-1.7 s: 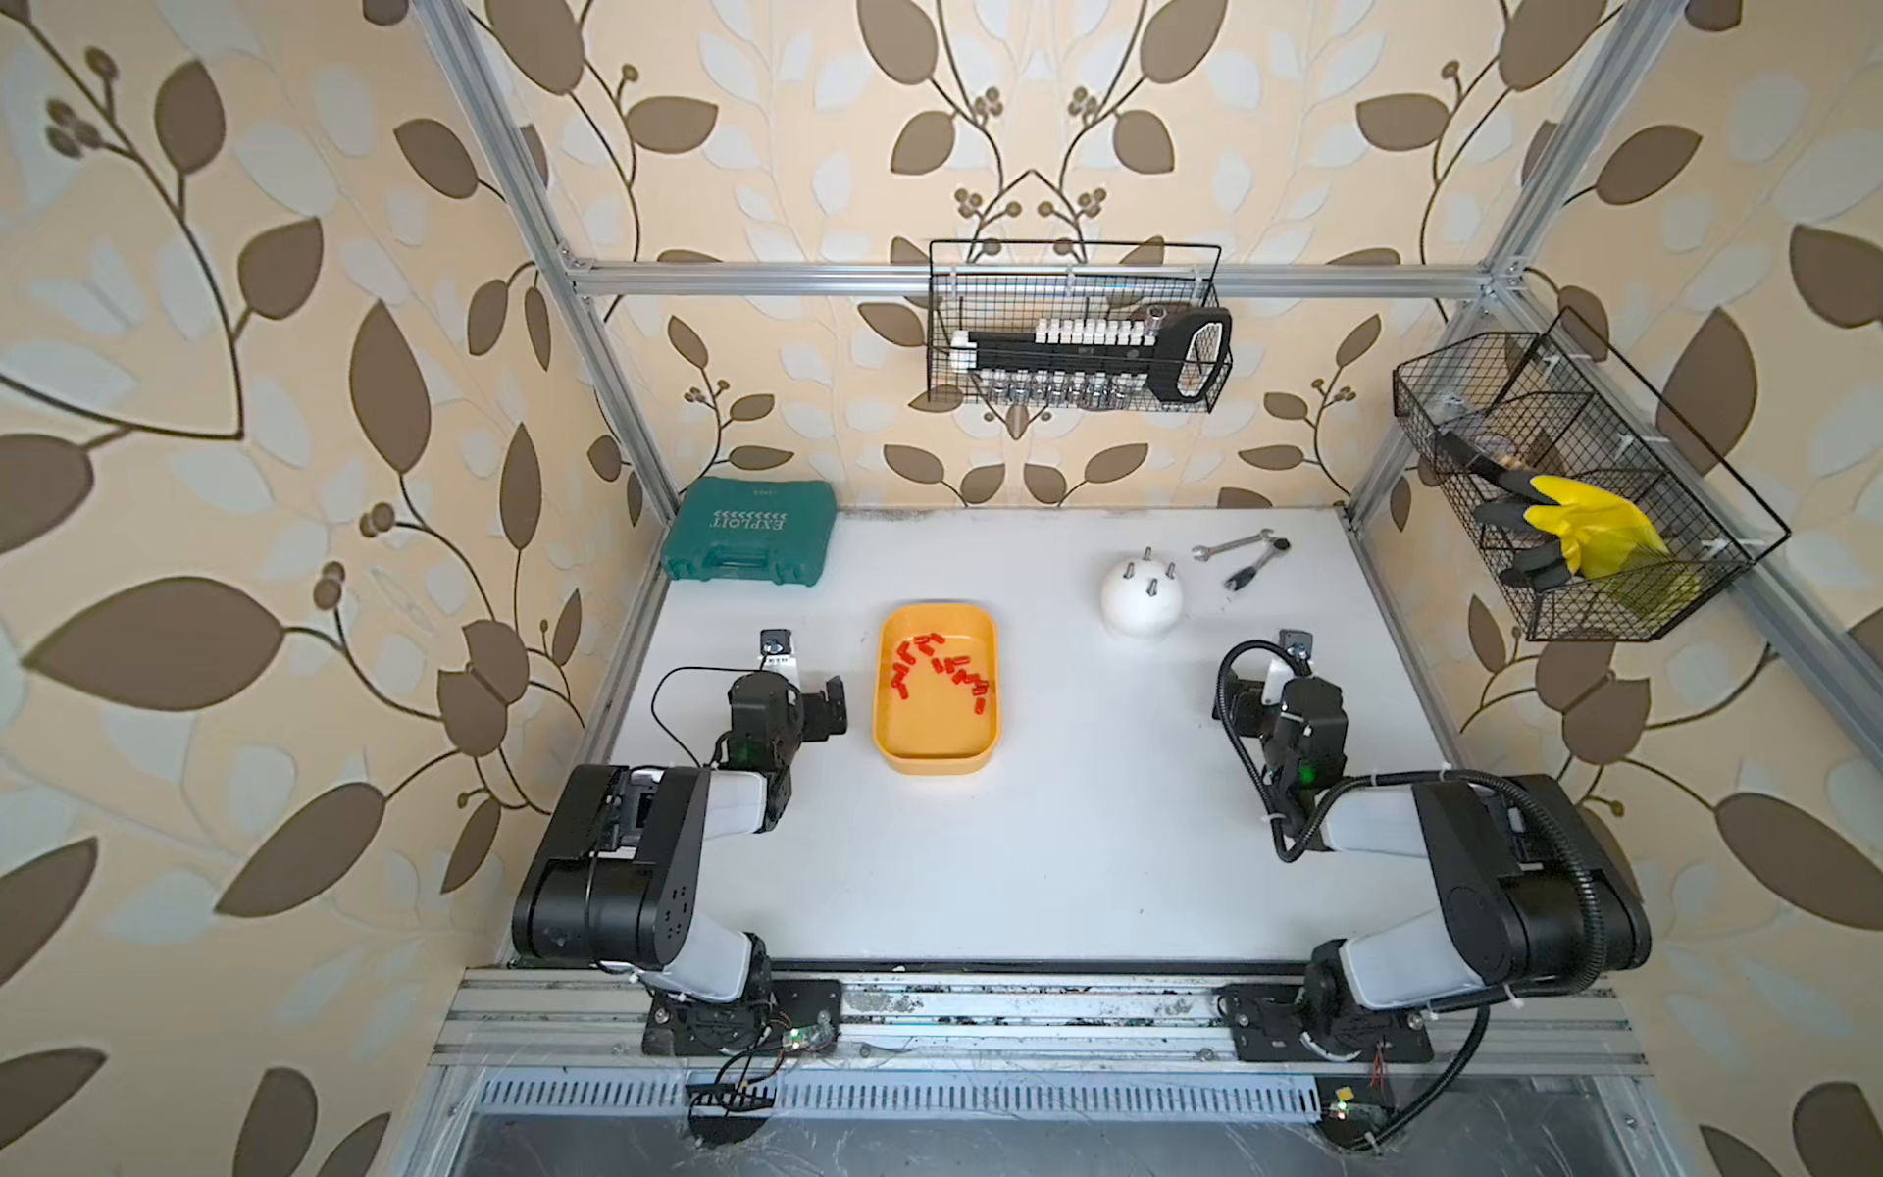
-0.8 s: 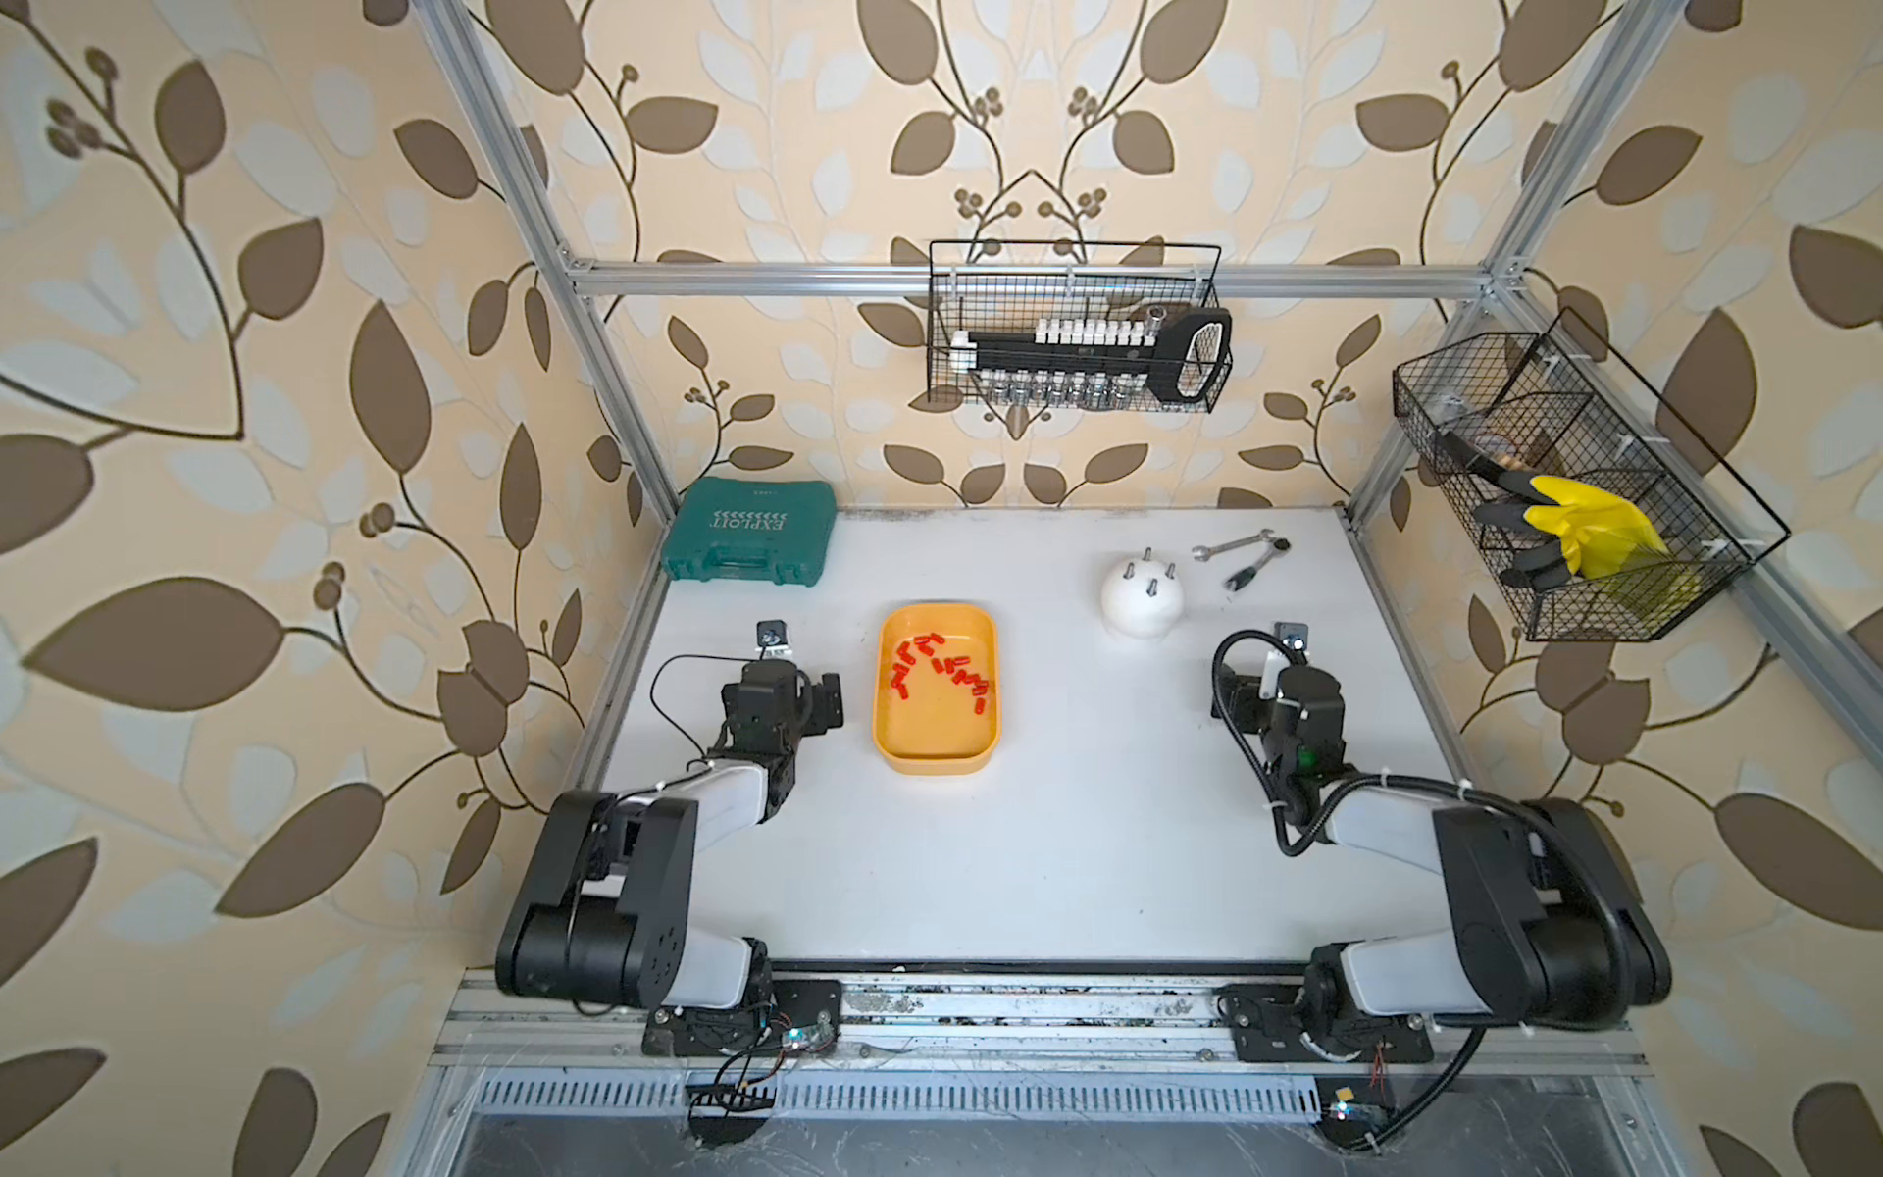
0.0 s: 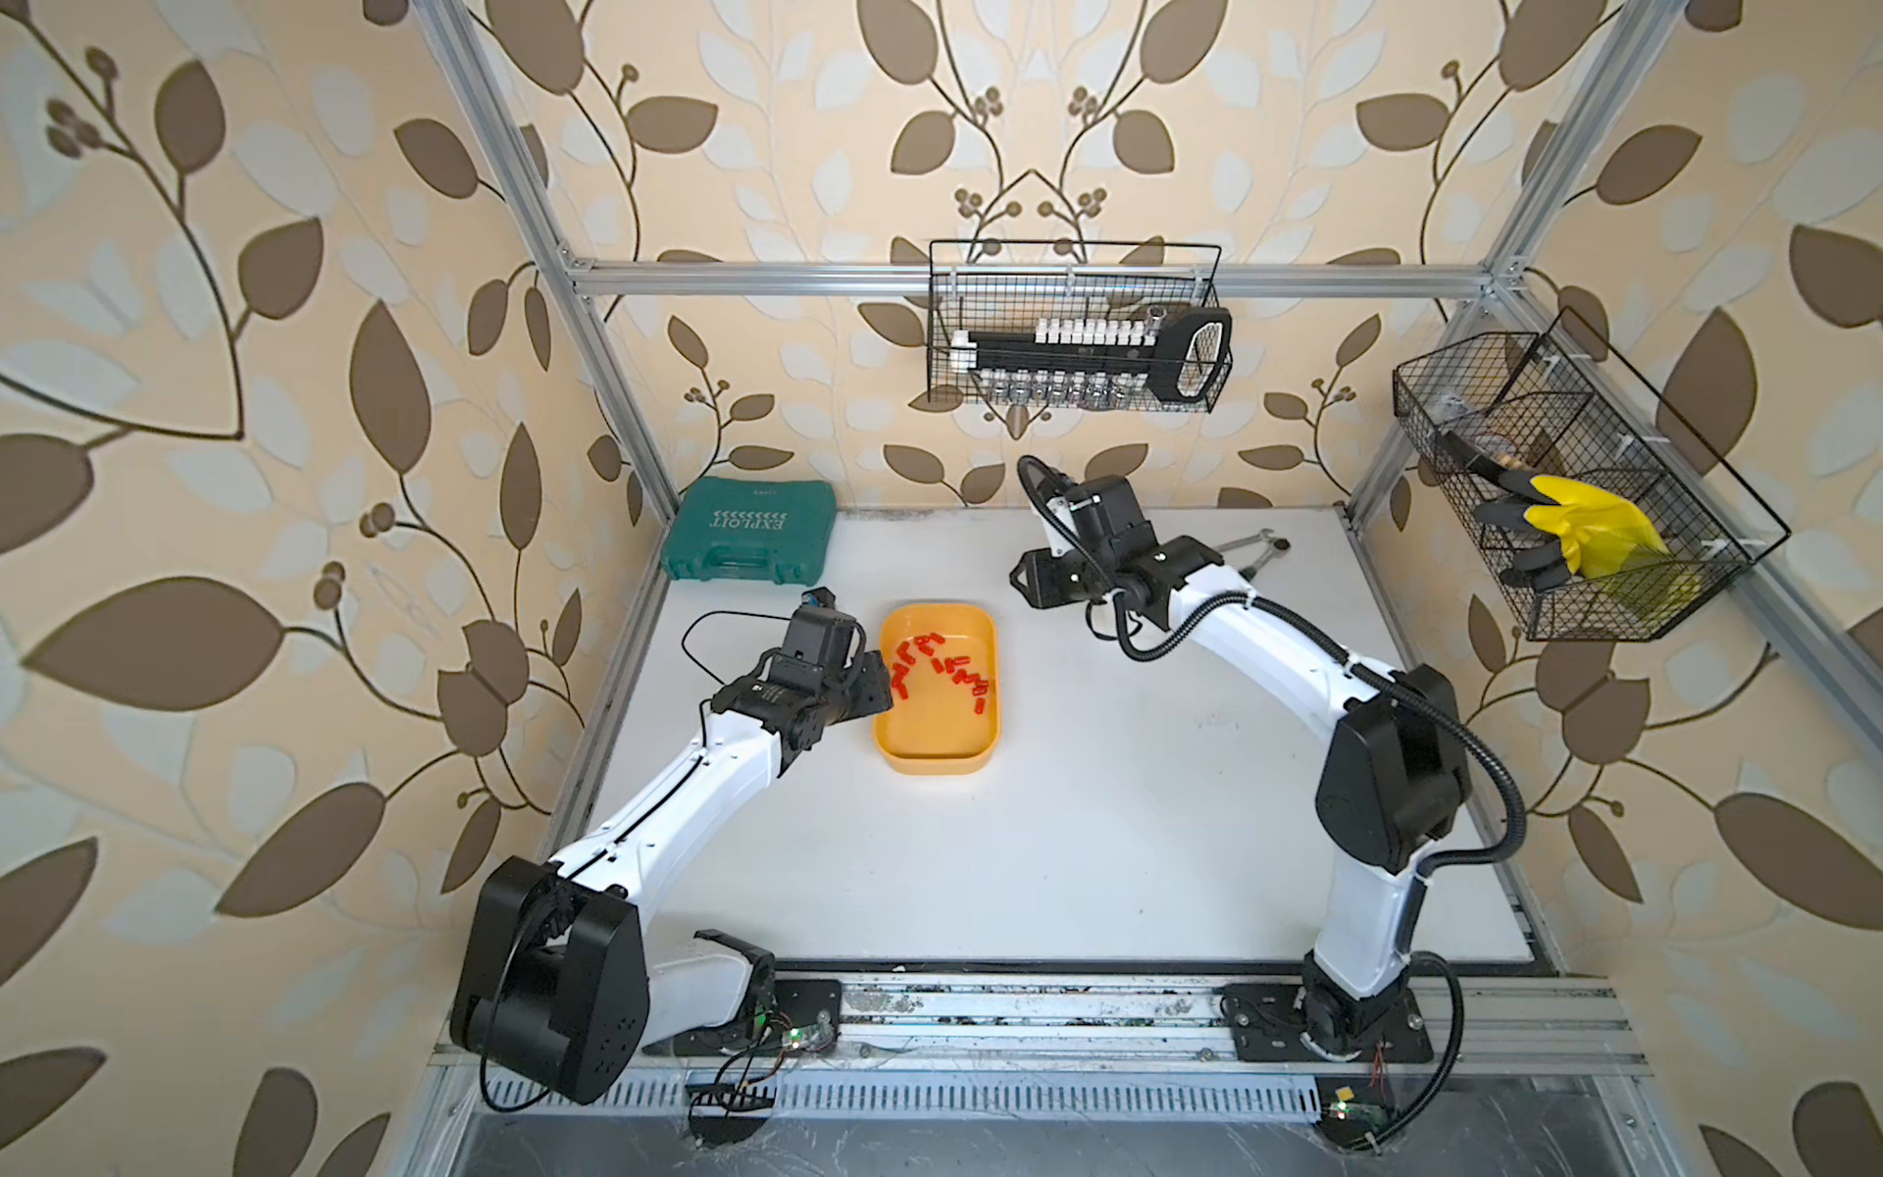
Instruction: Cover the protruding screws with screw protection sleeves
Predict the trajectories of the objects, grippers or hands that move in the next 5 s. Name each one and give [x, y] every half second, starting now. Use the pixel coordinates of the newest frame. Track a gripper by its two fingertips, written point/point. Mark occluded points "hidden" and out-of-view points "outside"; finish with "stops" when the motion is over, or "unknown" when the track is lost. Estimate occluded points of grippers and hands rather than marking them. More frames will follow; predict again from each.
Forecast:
white dome with screws: [1141, 594] [1141, 594] [1138, 598] [1126, 615] [1099, 663] stops
robot's left gripper: [843, 687]/[885, 676] [852, 686]/[899, 675] [850, 683]/[901, 672] [849, 679]/[901, 668] [850, 676]/[902, 665] [896, 629]/[918, 623] [931, 635]/[944, 631] [929, 648]/[939, 646] stops
robot's right gripper: [1015, 576]/[1040, 572] [1124, 508]/[1173, 512] [1106, 542]/[1158, 547] [1103, 564]/[1147, 569] [1068, 606]/[1117, 608] [1041, 547]/[1085, 542] [1063, 597]/[1106, 592] [1041, 679]/[1085, 666] stops

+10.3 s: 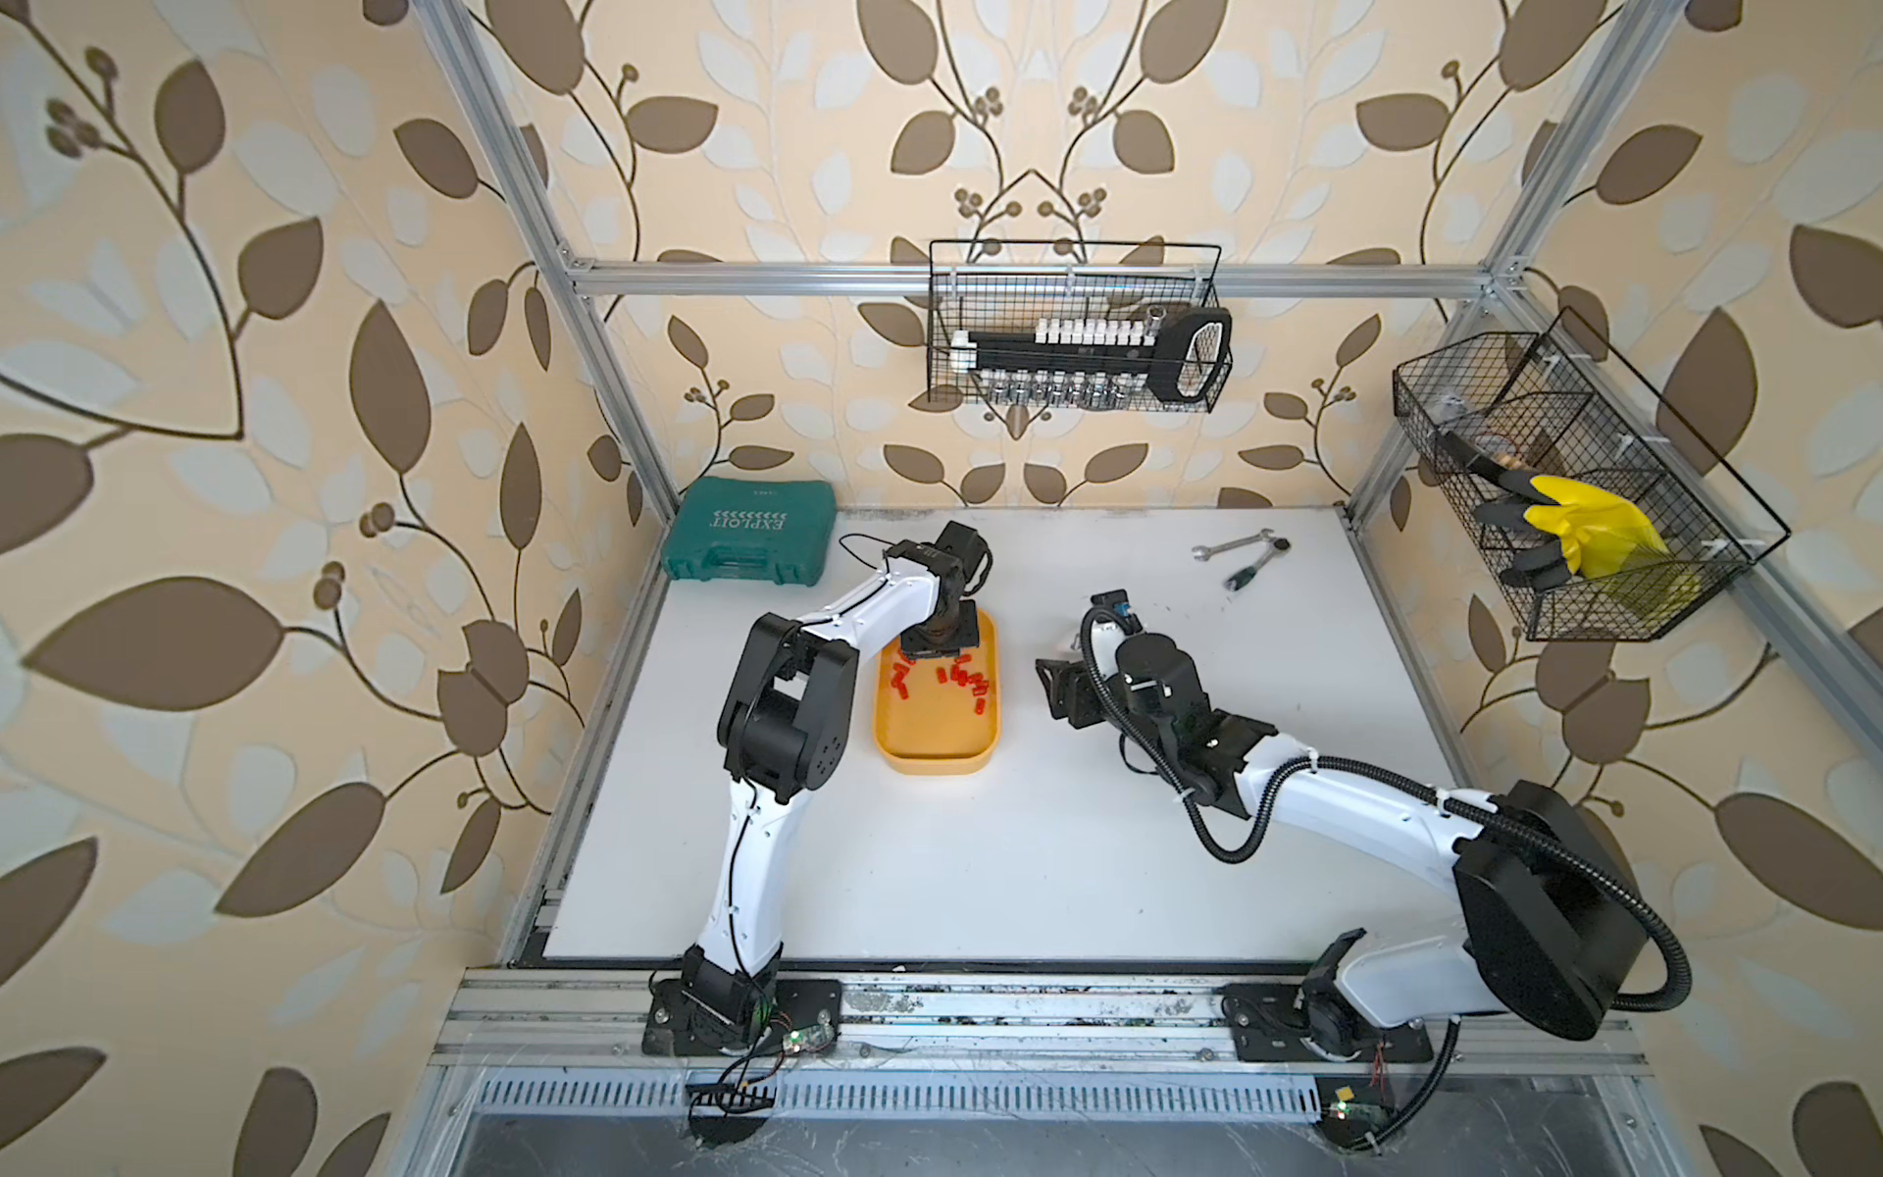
robot's left gripper: [945, 652]/[948, 652] [932, 669]/[948, 667] [936, 669]/[950, 667] [940, 676]/[952, 675] [936, 672]/[952, 670] [940, 673]/[949, 672] [941, 668]/[951, 667] [941, 669]/[951, 669] [941, 670]/[950, 670] [945, 641]/[953, 640] [990, 580]/[996, 579]
robot's right gripper: [1039, 664]/[1089, 651] [1039, 664]/[1089, 651] [1039, 664]/[1089, 651] [1039, 664]/[1089, 651] [1039, 664]/[1089, 651] [1039, 664]/[1090, 651] [1039, 664]/[1089, 651] [1039, 664]/[1089, 651] [1039, 664]/[1090, 651] [1041, 661]/[1091, 649] [1101, 640]/[1156, 637]

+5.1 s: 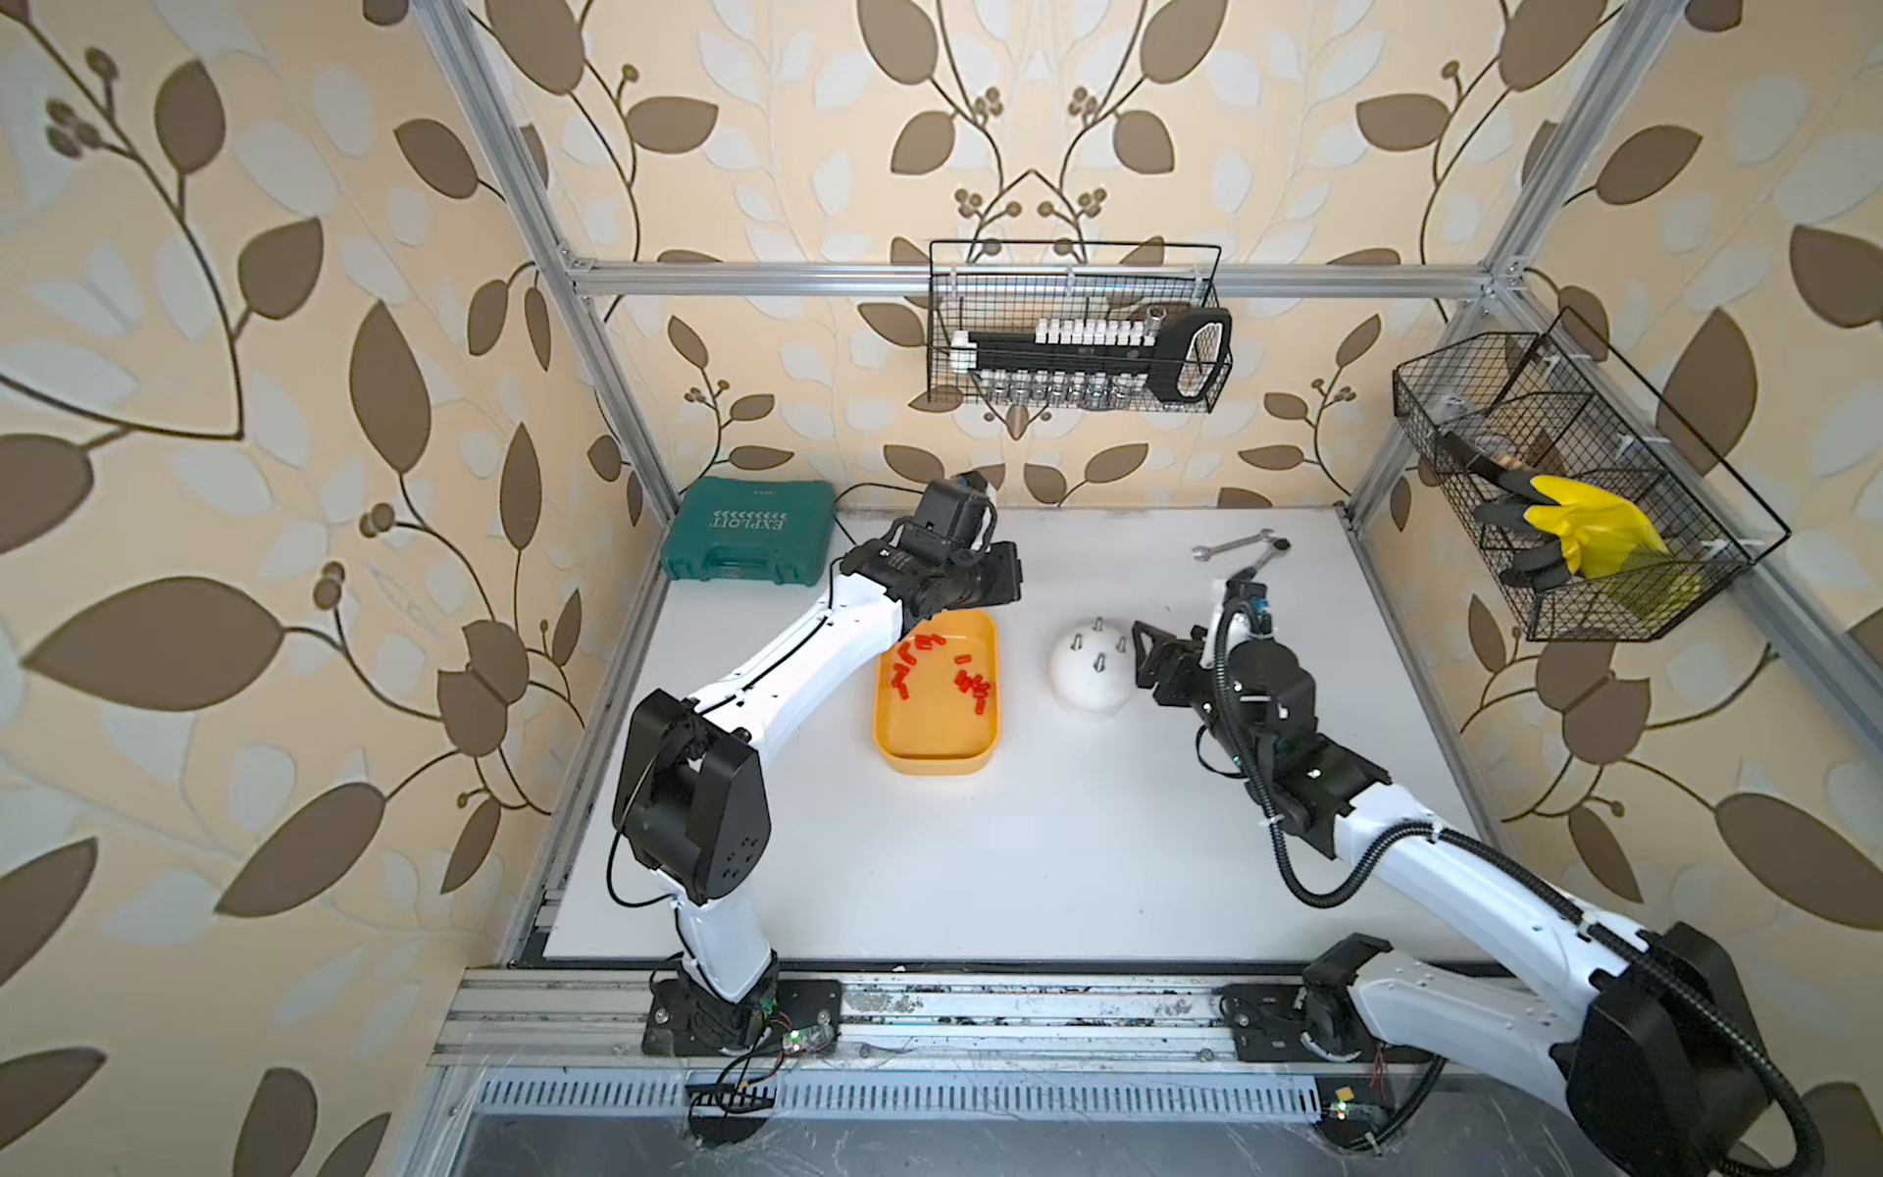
red screw sleeve: hidden [1074, 568] [1080, 577] [1077, 580] [1077, 580] [1080, 580] [1081, 583] [1084, 598] [1083, 617] stops
robot's left gripper: [1011, 577]/[1018, 576] [1073, 554]/[1079, 553] [1079, 559]/[1085, 558] [1077, 562]/[1082, 561] [1077, 562]/[1082, 561] [1077, 560]/[1082, 559] [1072, 560]/[1077, 559] [1089, 589]/[1094, 589] [1080, 601]/[1085, 602] stops
robot's right gripper: [1136, 627]/[1190, 632] [1127, 632]/[1163, 631] [1088, 613]/[1128, 612] [1075, 593]/[1114, 594] [1076, 591]/[1115, 593] [1081, 587]/[1123, 590] [1149, 614]/[1196, 619] [1168, 691]/[1218, 701] [1185, 685]/[1237, 699] stops

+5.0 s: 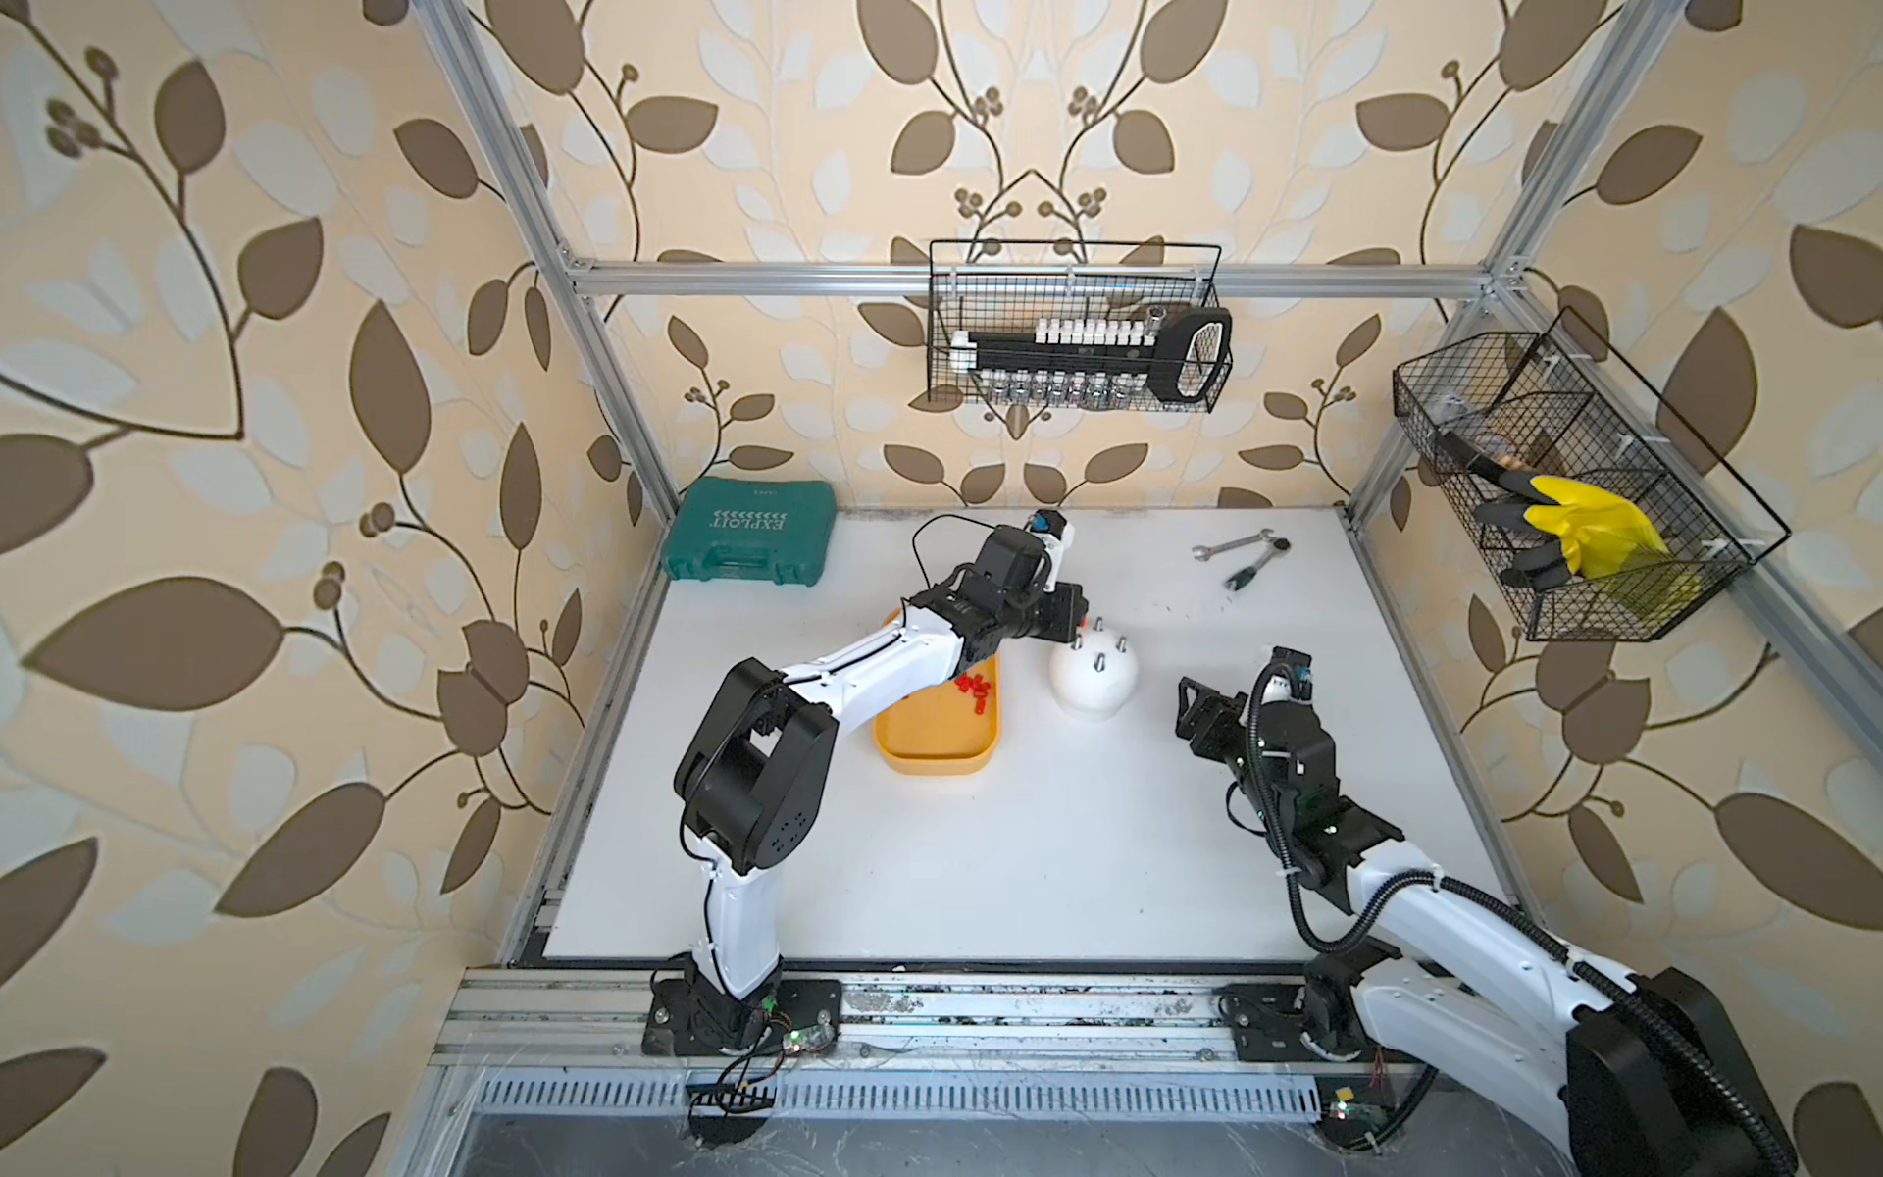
red screw sleeve: [1083, 621] [1080, 627] [1080, 627] [1080, 630] [1074, 639] hidden hidden [1003, 677] stops
robot's left gripper: [1083, 606]/[1087, 606] [1083, 609]/[1087, 610] [1082, 609]/[1086, 610] [1081, 612]/[1084, 613] [1078, 617]/[1081, 618] [1076, 619]/[1079, 620] [1030, 611]/[1040, 611] [931, 663]/[954, 662] [858, 697]/[885, 691] [850, 704]/[881, 697] [873, 691]/[904, 684]
robot's right gripper: [1184, 683]/[1235, 698] [1183, 683]/[1234, 699] [1183, 684]/[1234, 699] [1183, 684]/[1234, 699] [1183, 684]/[1235, 700] [1183, 684]/[1235, 700] [1167, 686]/[1218, 699] [1082, 705]/[1113, 696] [1013, 674]/[1016, 673] [1023, 670]/[1026, 669] [1016, 665]/[1030, 664]

